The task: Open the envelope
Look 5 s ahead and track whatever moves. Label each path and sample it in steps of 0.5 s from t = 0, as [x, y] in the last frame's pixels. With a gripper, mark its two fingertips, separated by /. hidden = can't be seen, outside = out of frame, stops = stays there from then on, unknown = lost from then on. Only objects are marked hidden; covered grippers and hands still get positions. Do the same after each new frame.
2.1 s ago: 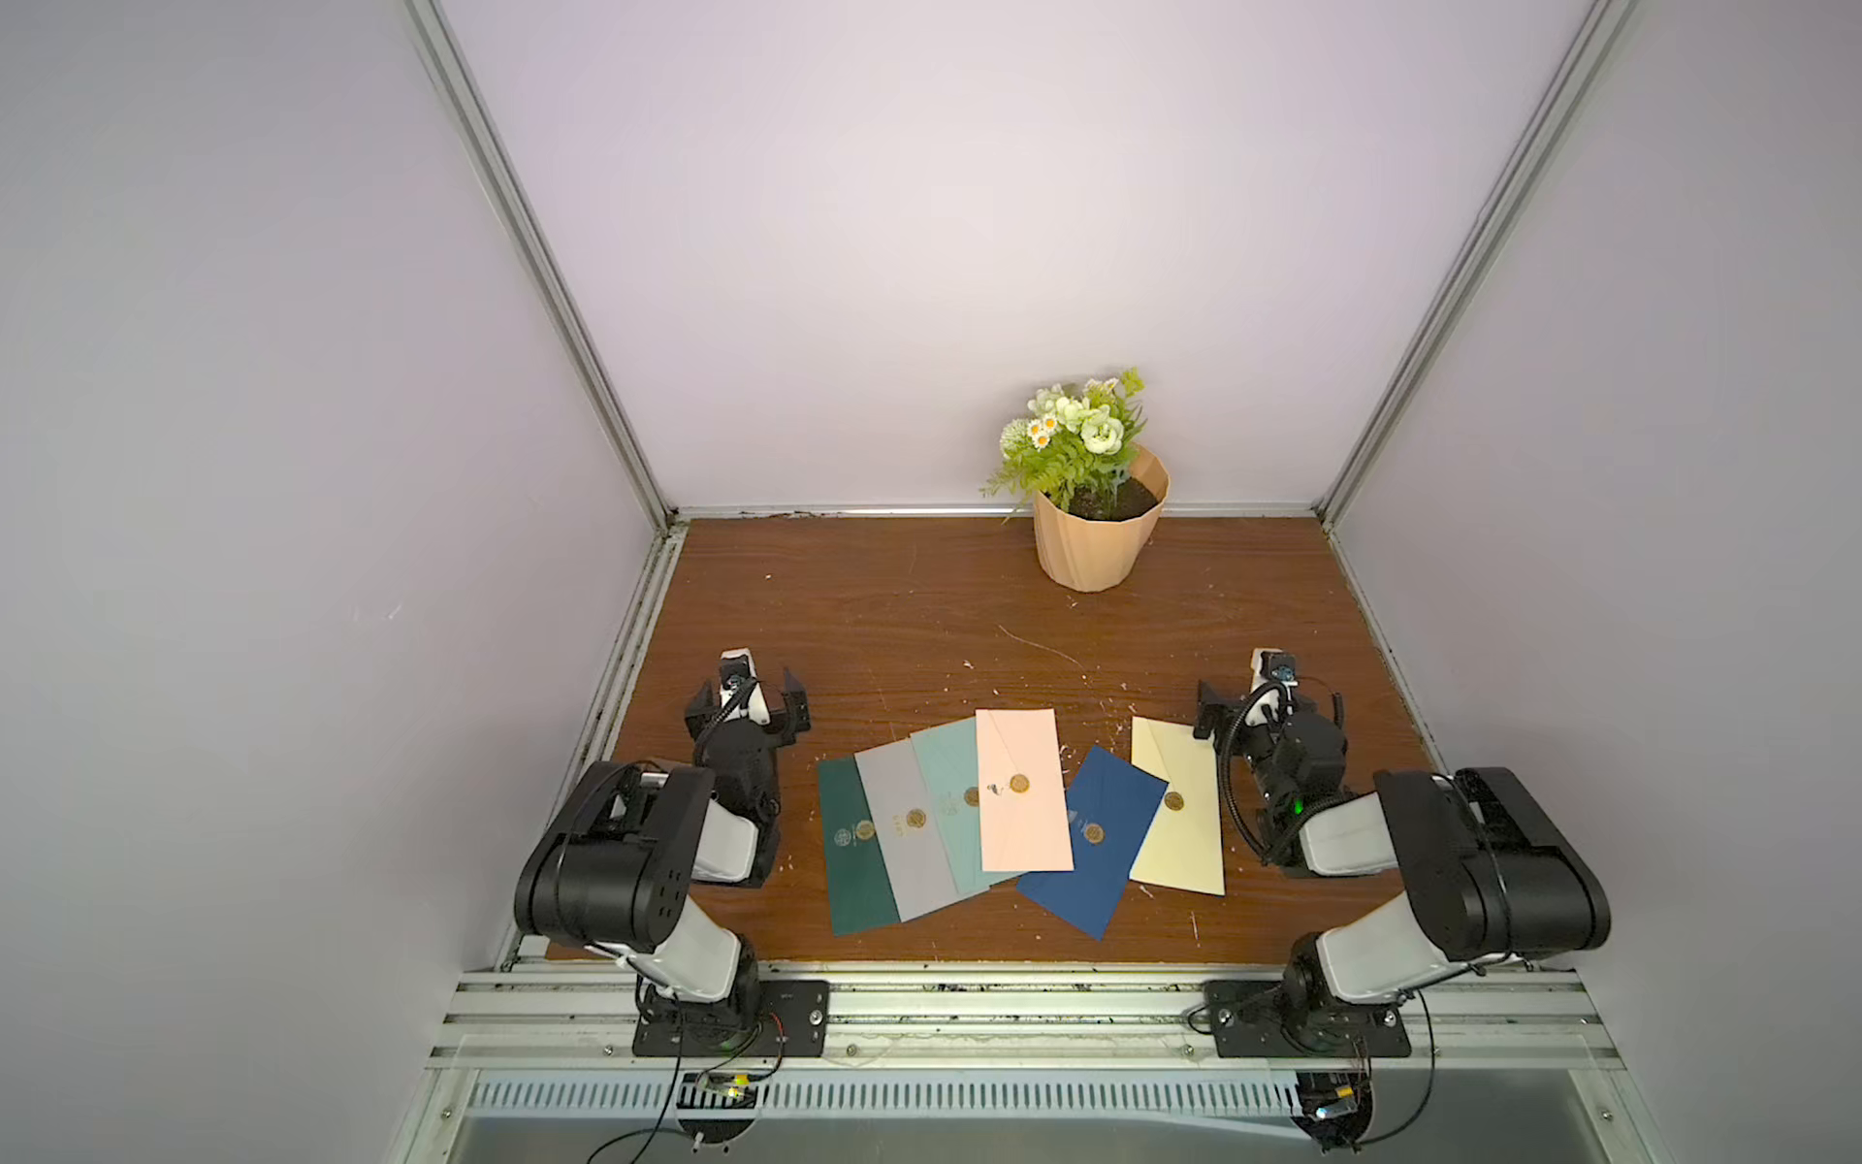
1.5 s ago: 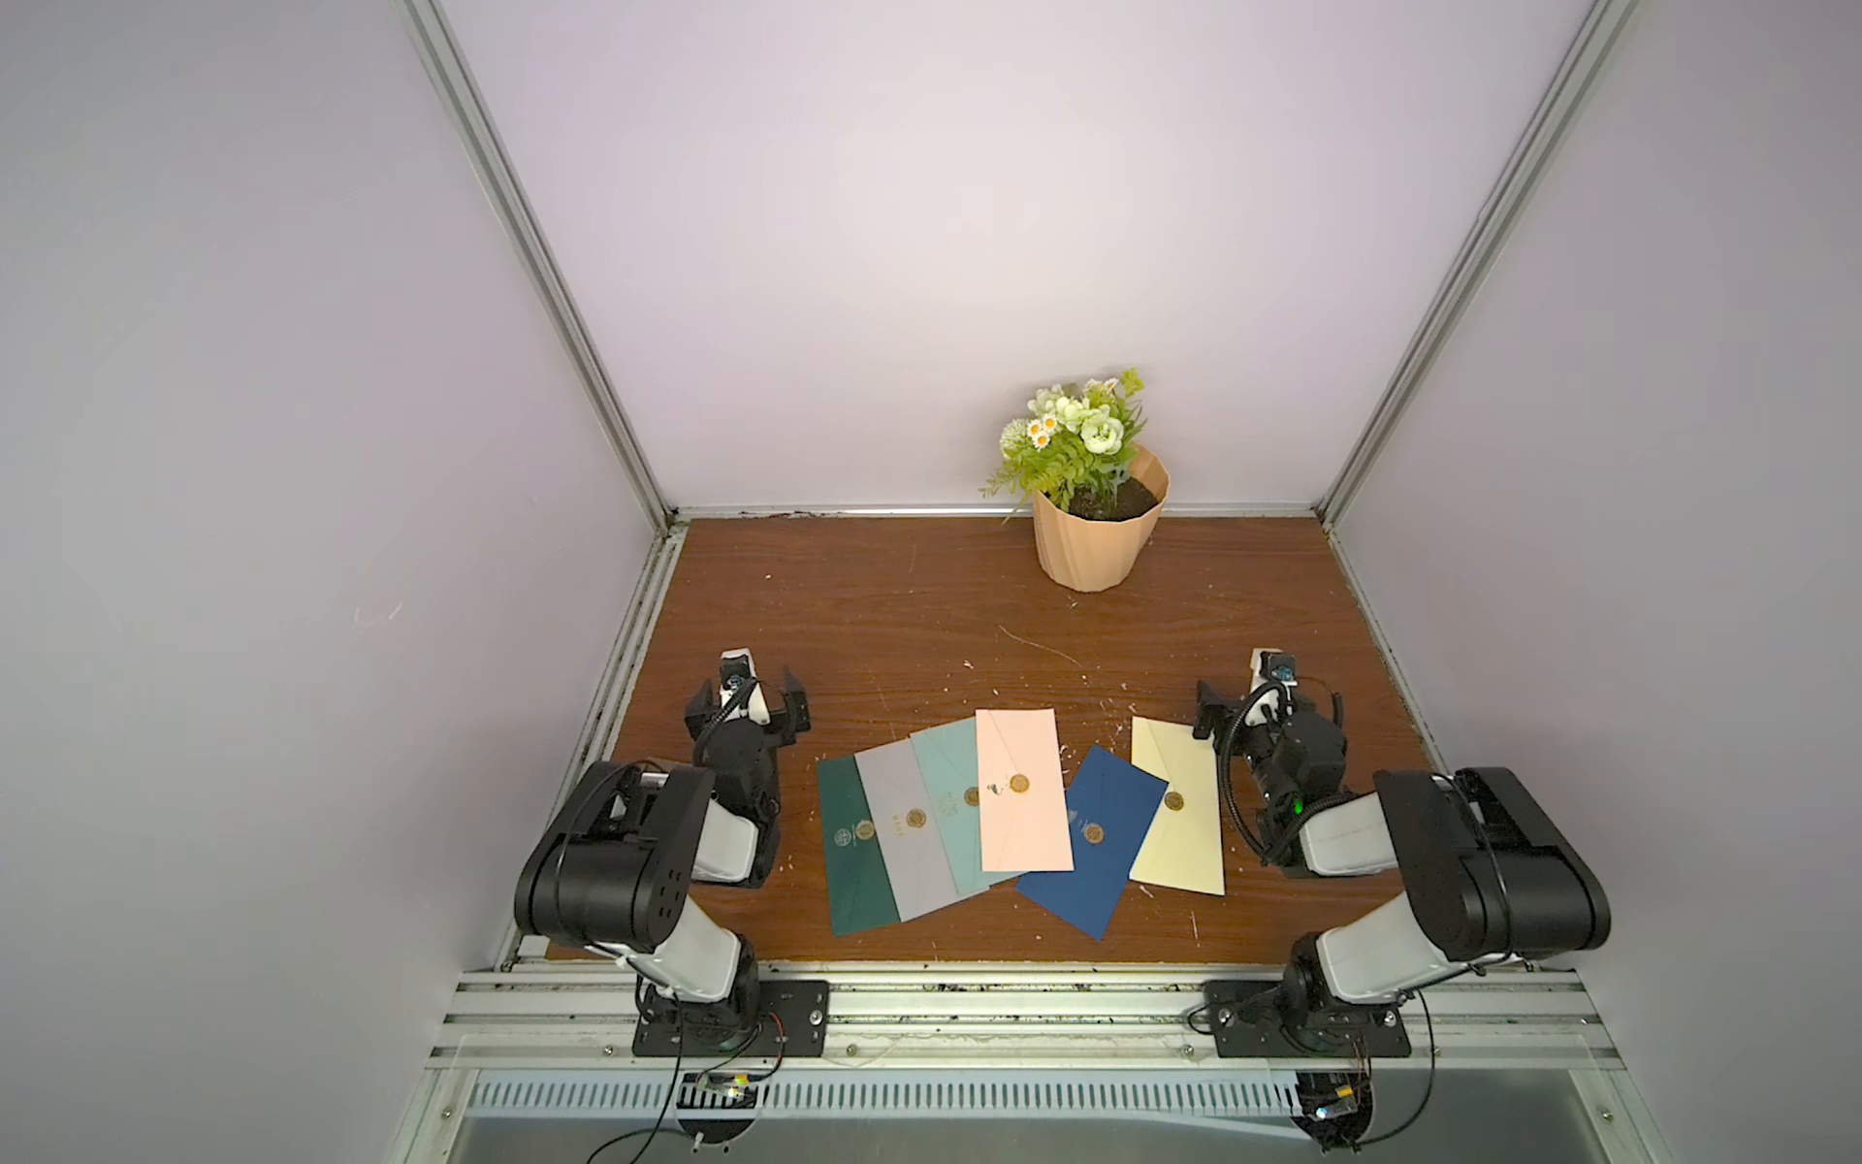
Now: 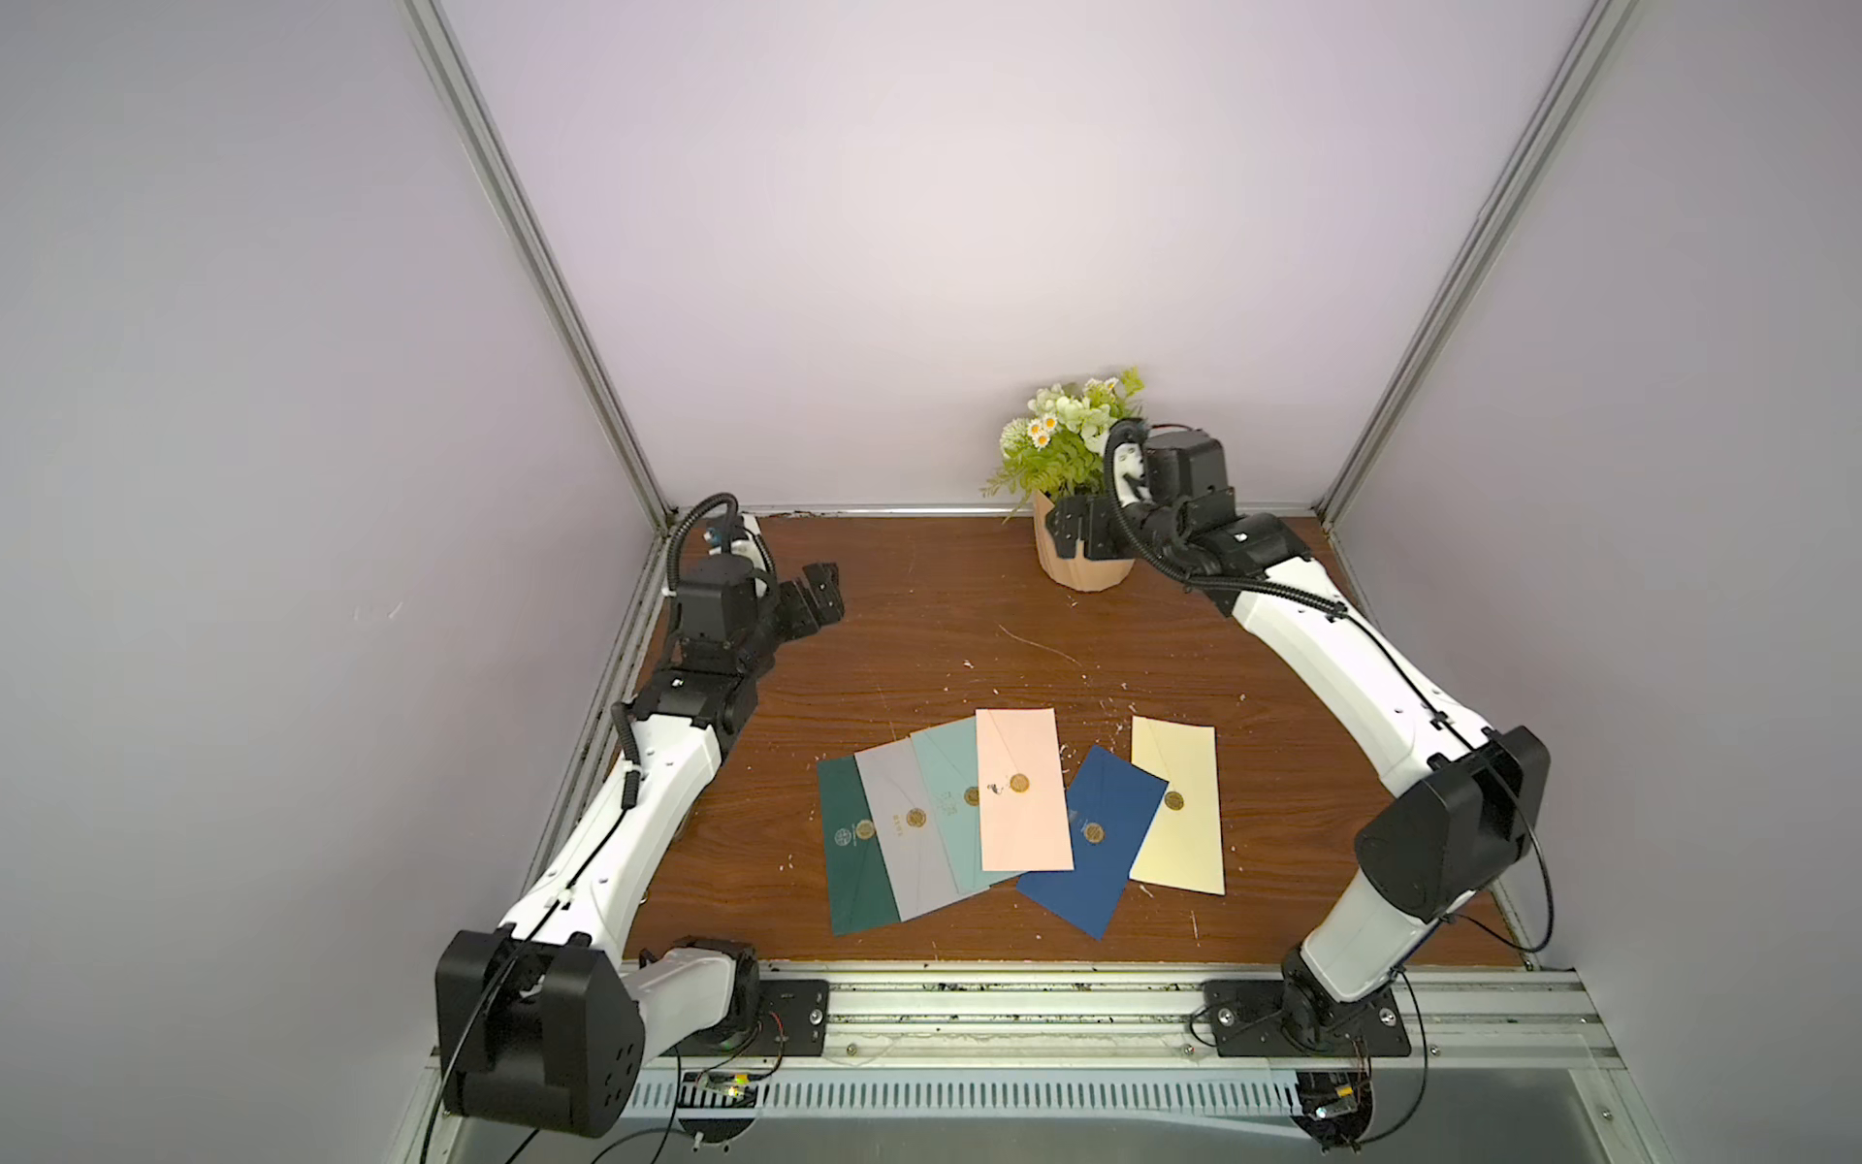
robot's left gripper: [776, 593]/[841, 573] [852, 712]/[893, 681] [957, 717]/[996, 698] [977, 748]/[1015, 727] [979, 761]/[1019, 738] [1002, 753]/[1025, 739] [1018, 743]/[1029, 736] [1018, 760]/[1028, 755] [1018, 756]/[1037, 749] [1024, 746]/[1038, 742] [1054, 783]/[1060, 781]
robot's right gripper: [1051, 518]/[1118, 511] [972, 665]/[1020, 658] [996, 752]/[1044, 748] [1014, 775]/[1060, 772] [1013, 775]/[1056, 774] [1008, 774]/[1049, 774] [1000, 771]/[1039, 771] [993, 767]/[1030, 766] [994, 764]/[1032, 762] [1063, 685]/[1102, 692] [1078, 710]/[1115, 718]

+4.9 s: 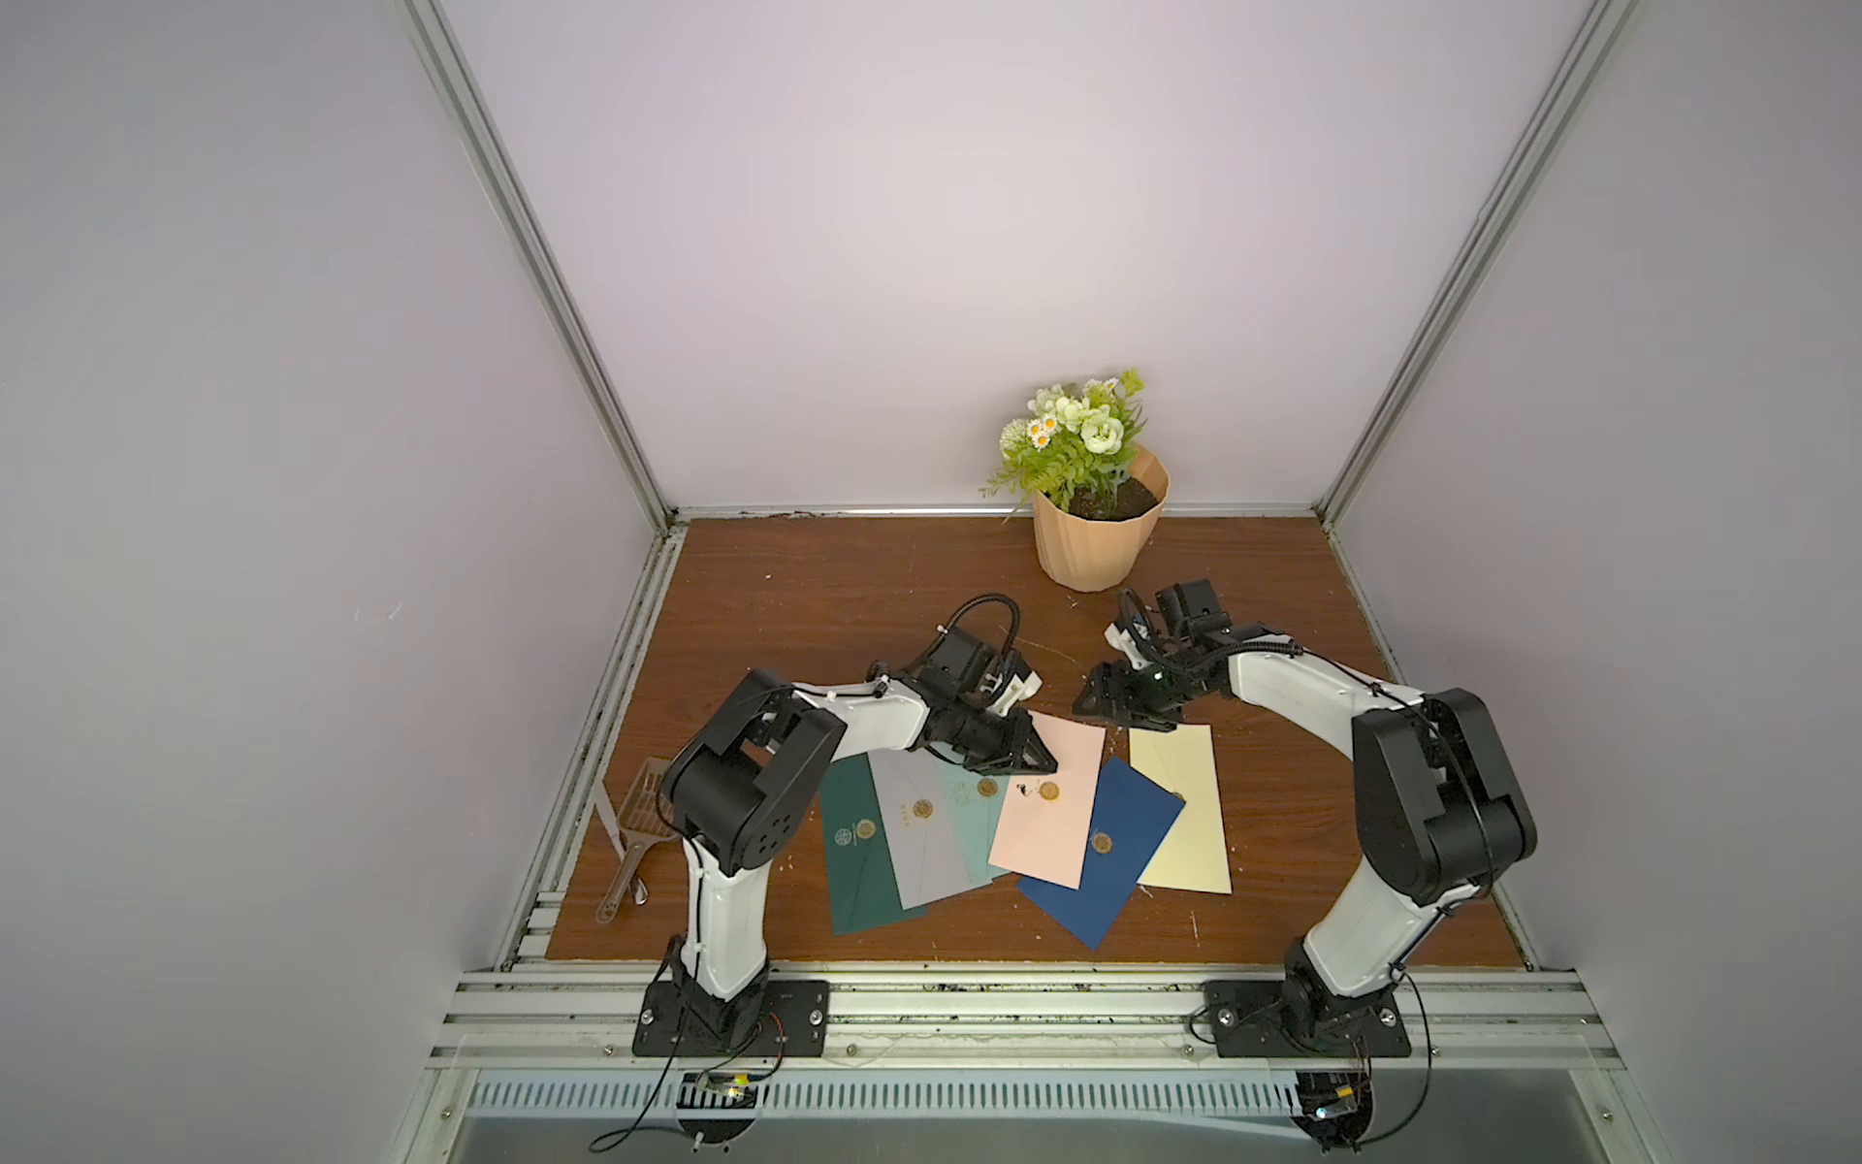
pink envelope: [1047, 797] [1047, 797] [1047, 800] [1053, 803] [1053, 800] [1044, 707] [1024, 666] [1019, 647] [1012, 622] [1020, 604] [1018, 578]
robot's left gripper: [1054, 772]/[1059, 771] [1052, 786]/[1057, 785] [1046, 796]/[1050, 795] [1048, 800]/[1052, 799] [1050, 794]/[1060, 792] [989, 631]/[1005, 625] [981, 613]/[990, 609] [980, 615]/[986, 612] [986, 605]/[986, 605] [992, 580]/[992, 580] [979, 572]/[977, 569]
robot's right gripper: [1076, 705]/[1113, 713] [1076, 720]/[1112, 729] [1067, 718]/[1094, 728] [1065, 729]/[1079, 737] [1067, 744]/[1068, 745] [1062, 644]/[1063, 644] [1049, 595]/[1050, 595] [1050, 574]/[1050, 574] [1041, 558]/[1042, 561] [1025, 552]/[1025, 558] [1024, 540]/[1024, 540]

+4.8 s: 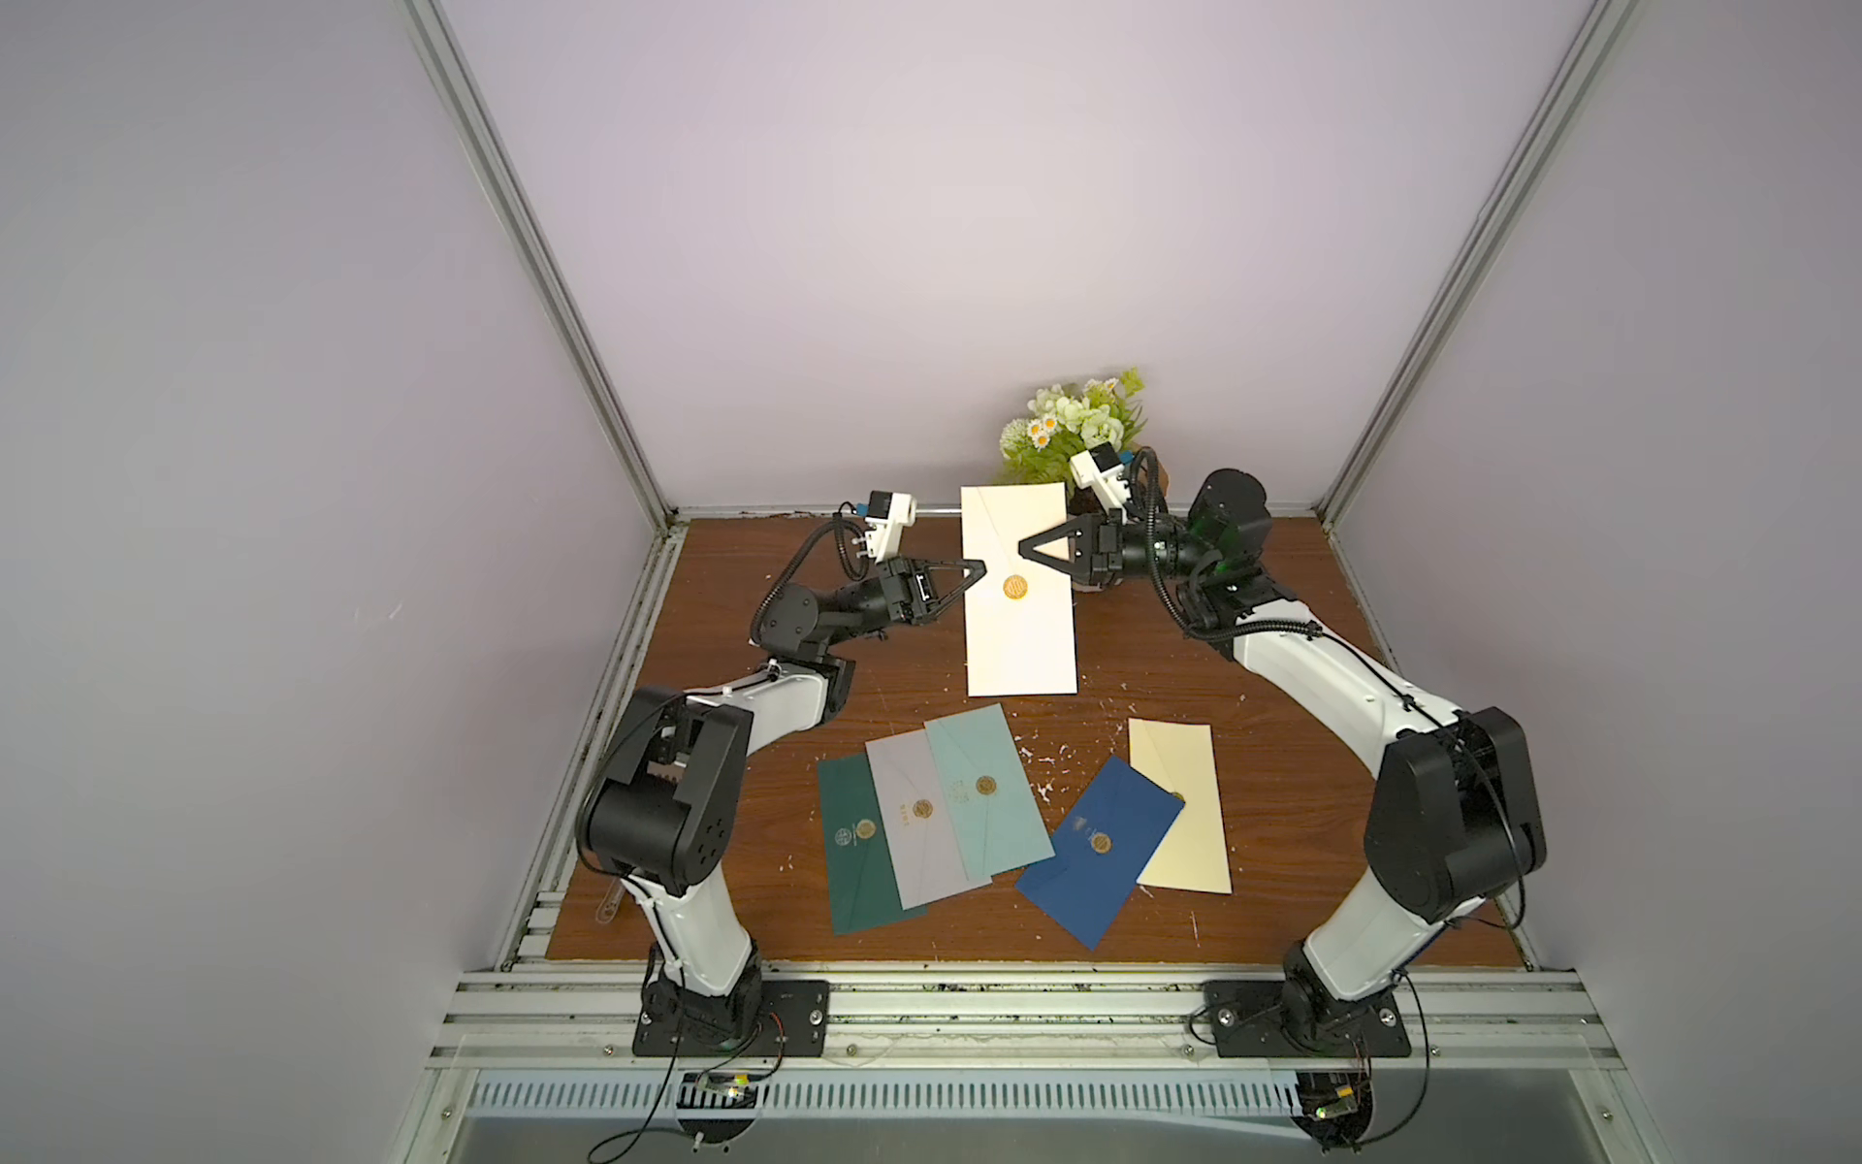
pink envelope: [1018, 591] [1018, 559] [1017, 551] [1015, 543] [1011, 534] [1005, 528] [1002, 527] [991, 531] [967, 535] [951, 533] [951, 528]
robot's left gripper: [986, 572]/[986, 572] [944, 520]/[970, 517] [928, 555]/[981, 570] [951, 566]/[1005, 587] [950, 570]/[1004, 588] [938, 553]/[994, 565] [922, 553]/[976, 558] [903, 563]/[961, 564] [849, 562]/[912, 555] [811, 592]/[879, 579] [782, 577]/[857, 564]
robot's right gripper: [1025, 543]/[1025, 543] [1025, 511]/[1025, 512] [1022, 503]/[1022, 503] [1013, 495]/[1014, 495] [1010, 484]/[1011, 484] [998, 485]/[999, 485] [996, 484]/[997, 484] [994, 487]/[995, 487] [969, 500]/[969, 501] stops

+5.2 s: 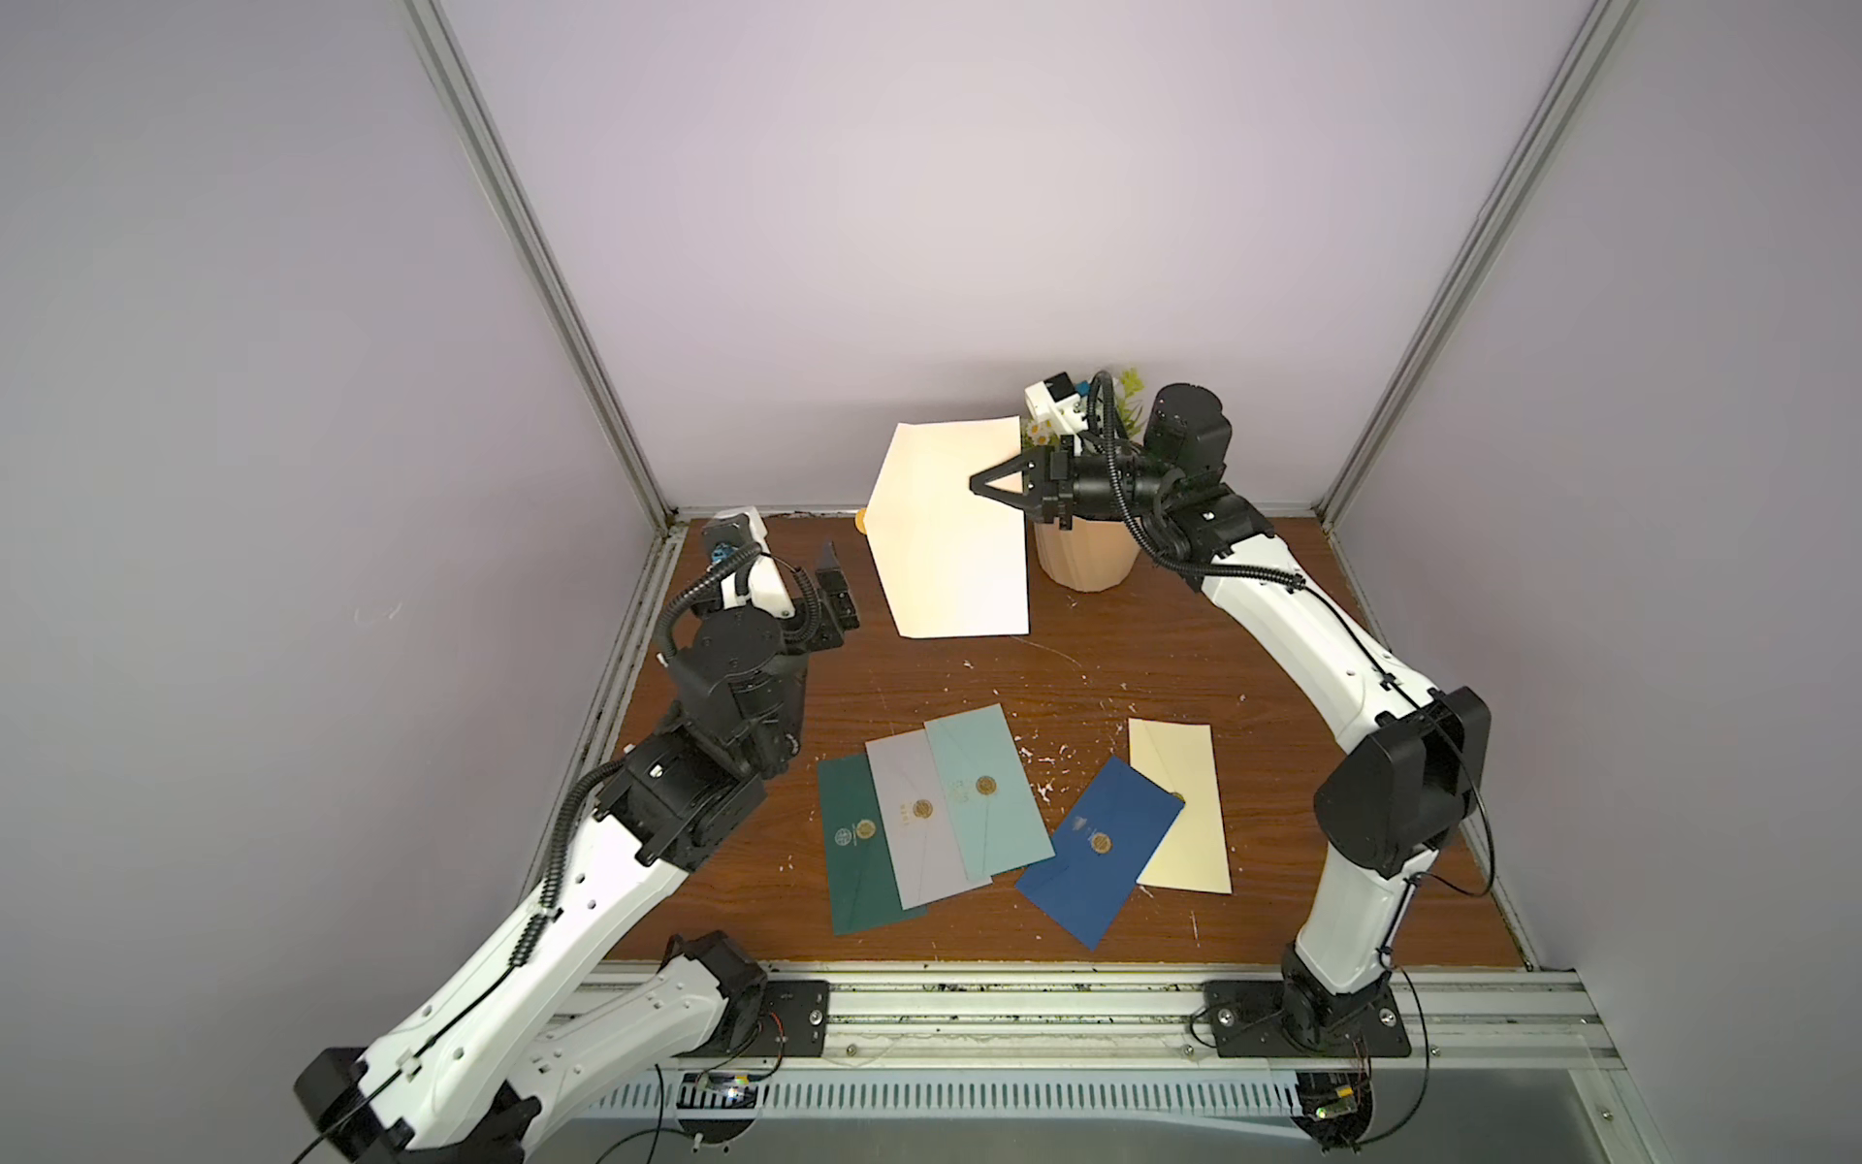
pink envelope: [951, 527] [884, 538] [850, 589] [857, 634] [860, 646] [864, 652] [864, 652] [864, 652] [864, 652] [862, 645] [851, 616]
robot's left gripper: [749, 559]/[830, 544] [687, 558]/[788, 542] [665, 565]/[772, 552] [710, 587]/[810, 580] [741, 600]/[835, 597] [756, 602]/[849, 602] [799, 607]/[886, 609] [873, 657]/[932, 647] [907, 695]/[959, 676] [900, 703]/[950, 681] [884, 667]/[931, 643]
robot's right gripper: [974, 479]/[974, 479] [901, 495]/[902, 496] [866, 554]/[867, 554] [869, 599]/[870, 599] [877, 618]/[884, 622] [877, 599]/[906, 609] [902, 588]/[945, 596] [986, 528]/[1037, 524] [1039, 590]/[1092, 583] [1062, 592]/[1116, 587] [1066, 599]/[1120, 595]

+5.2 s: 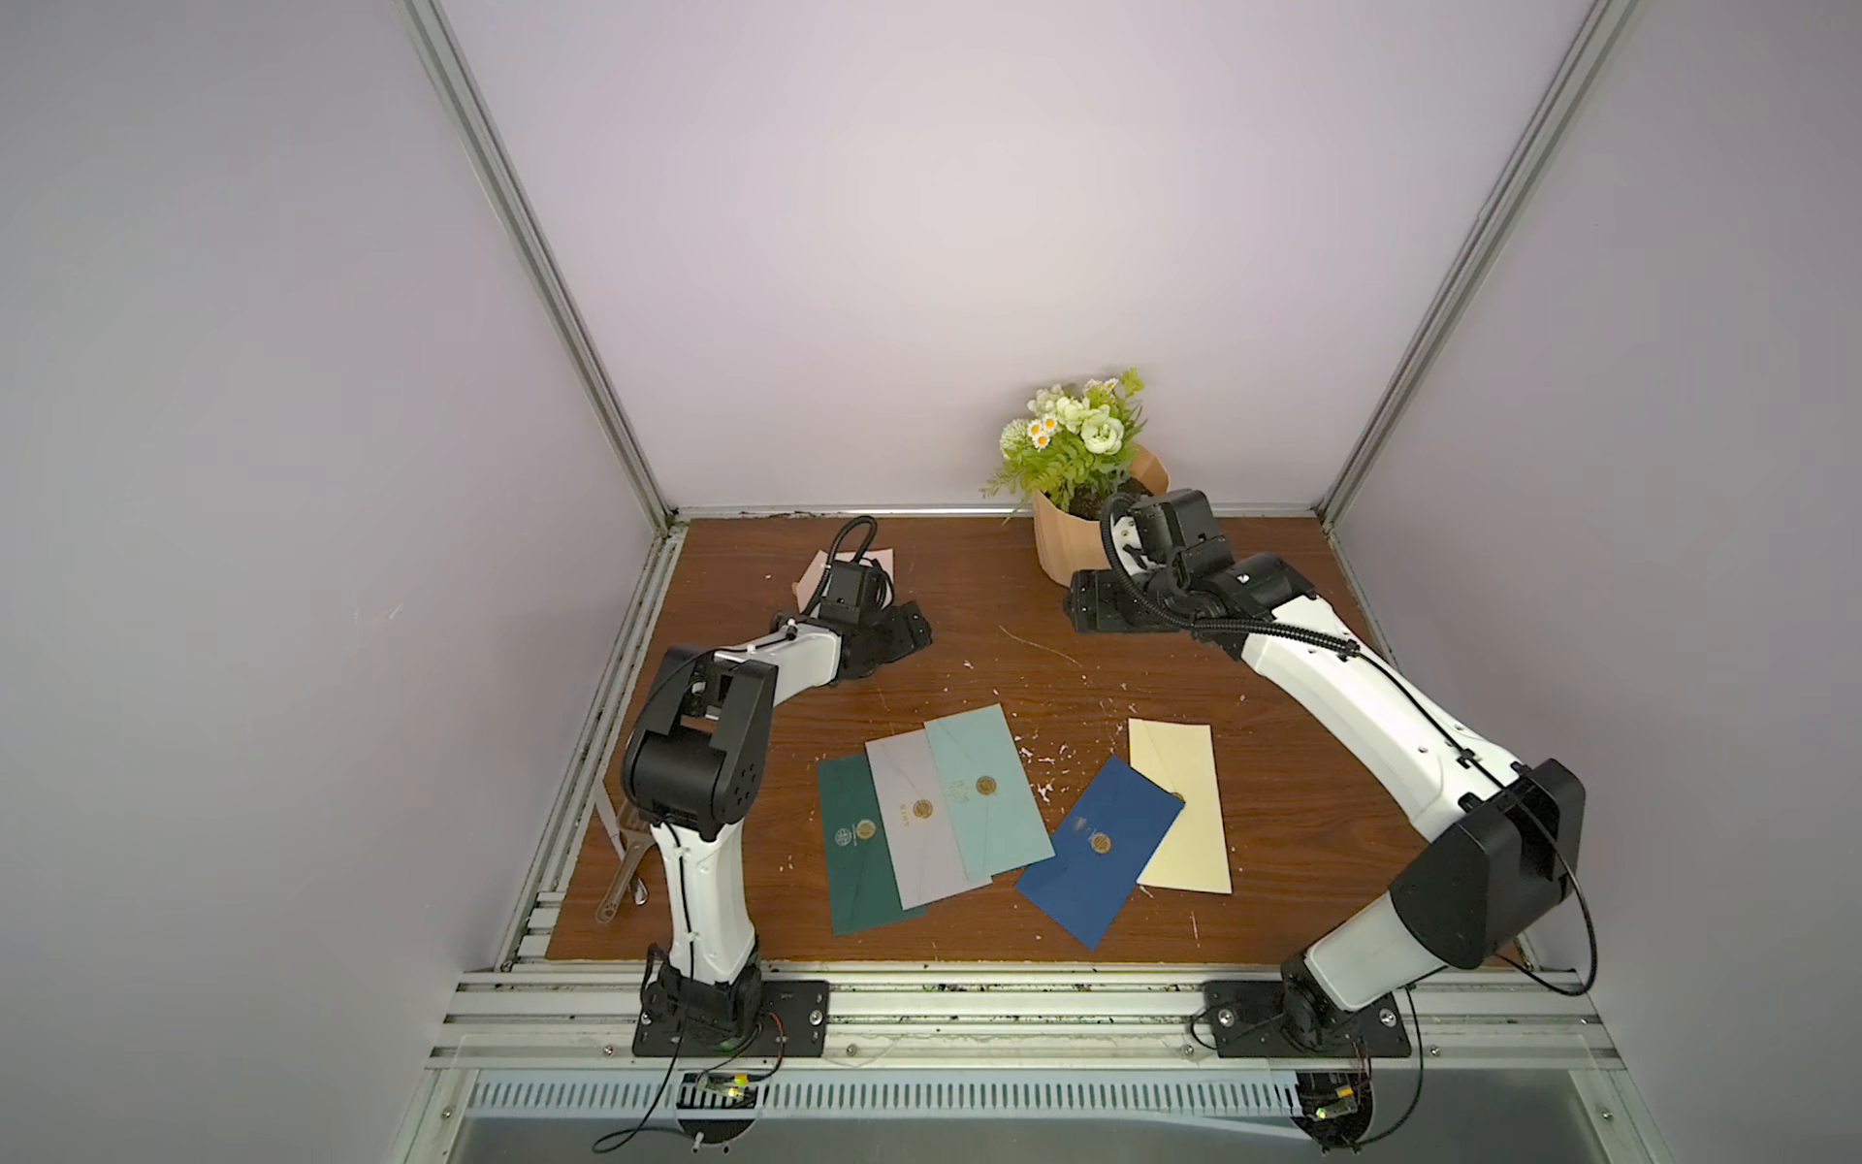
robot's left gripper: [883, 654]/[930, 631] [867, 644]/[916, 621] [888, 623]/[938, 603] [913, 728]/[956, 707] [949, 755]/[986, 735] [947, 784]/[984, 760] [950, 778]/[986, 755] [952, 777]/[987, 753] [956, 776]/[990, 751] [959, 775]/[992, 751] [963, 757]/[997, 735]
robot's right gripper: [1066, 601]/[1120, 596] [1065, 603]/[1119, 598] [1049, 612]/[1096, 609] [1020, 724]/[1050, 730] [1001, 722]/[1027, 730] [983, 691]/[1006, 699] [985, 697]/[997, 703] [996, 710]/[1000, 712] [1001, 711]/[1005, 713] [1008, 717]/[1008, 717] [1004, 702]/[1005, 703]

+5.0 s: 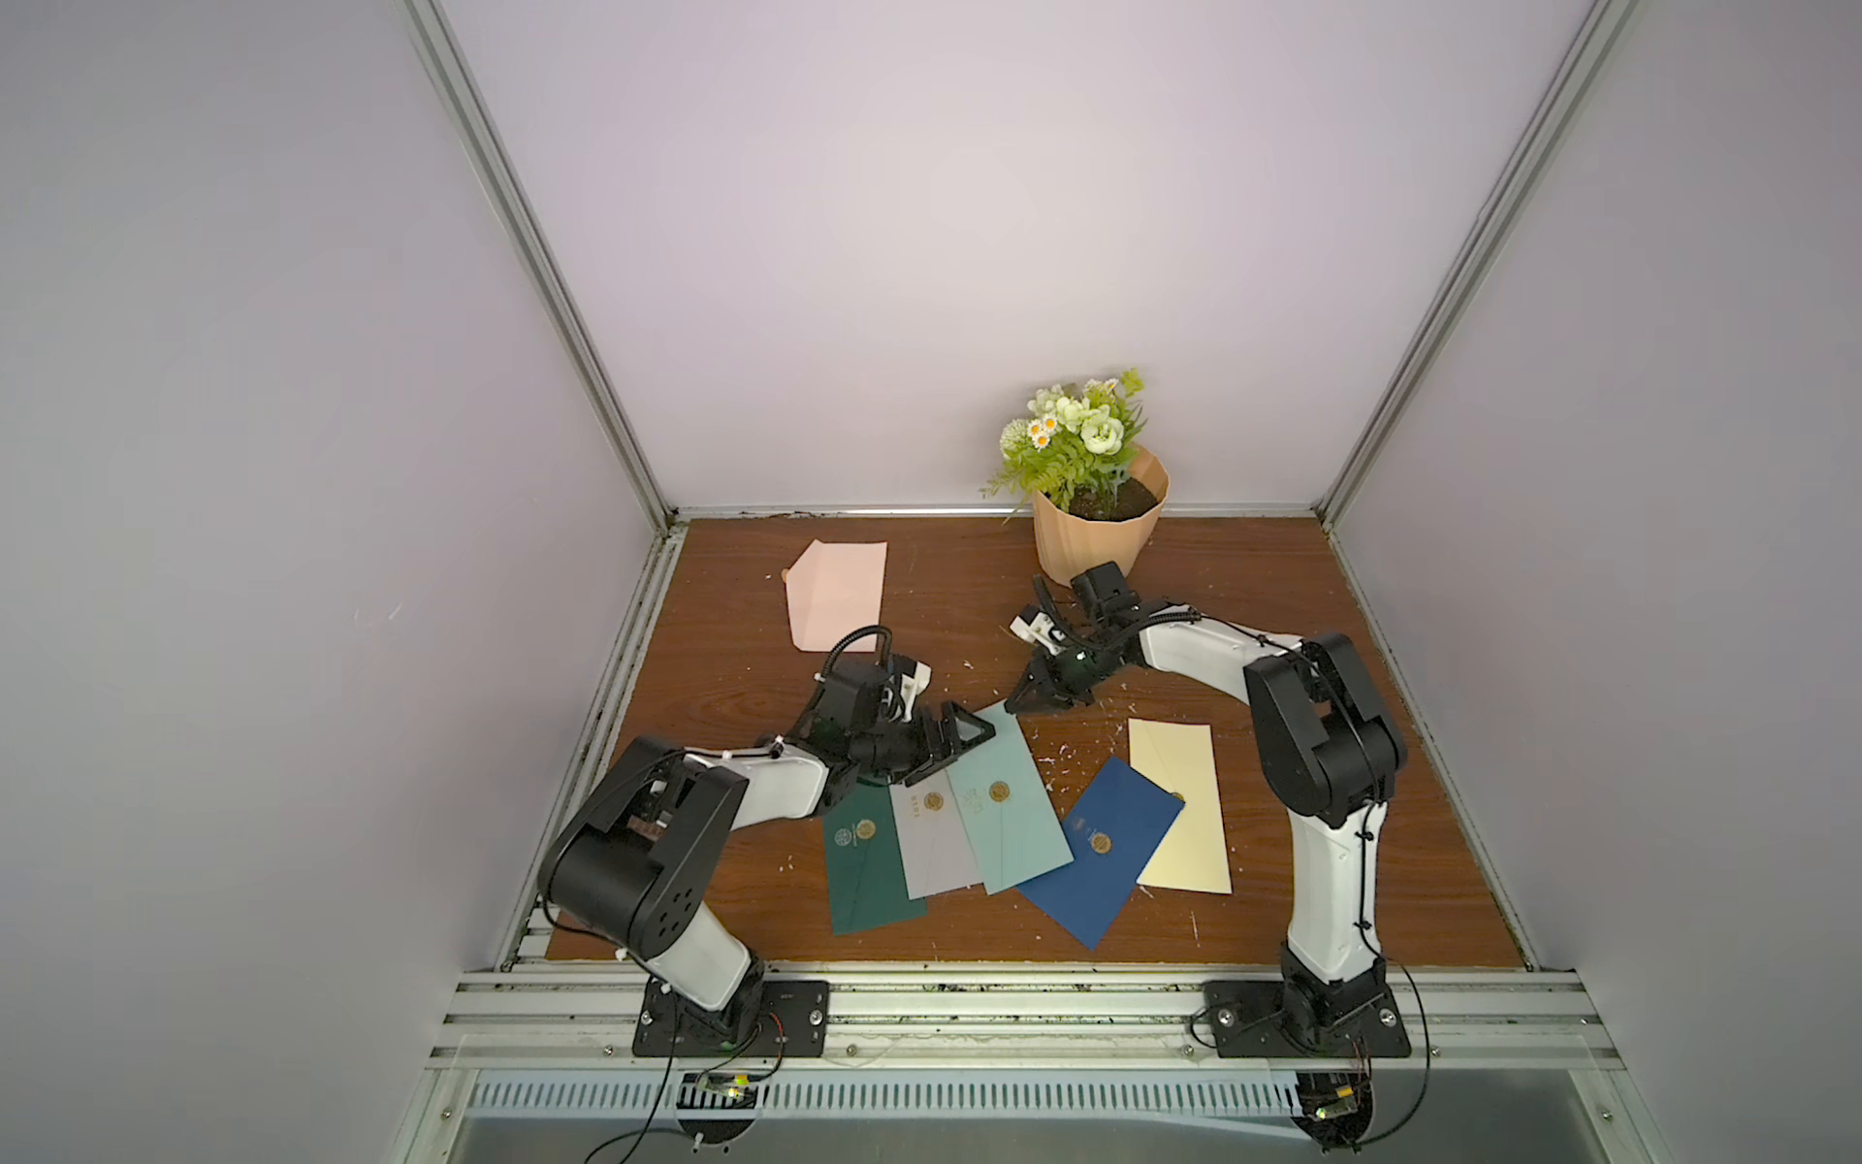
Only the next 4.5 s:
light teal envelope: [1004, 797] [998, 753] [993, 706] [984, 678] [977, 667] [975, 668] [976, 653] [979, 620] stops
robot's left gripper: [963, 757]/[997, 735] [941, 666]/[974, 655] [921, 654]/[953, 648] [931, 642]/[946, 638] [943, 642]/[947, 641] [946, 644]/[946, 644] [948, 623]/[948, 623] [952, 597]/[952, 597] [954, 580]/[954, 580] [959, 581]/[959, 581]
robot's right gripper: [1005, 702]/[1005, 703] [1004, 655]/[1004, 655] [1013, 599]/[1013, 599] [1015, 572]/[1015, 573] [1013, 564]/[1013, 564] [1012, 567]/[1012, 568] [1012, 551]/[1012, 563] [1029, 548]/[1022, 552] [1016, 563]/[1012, 567] [1005, 568]/[1005, 569]

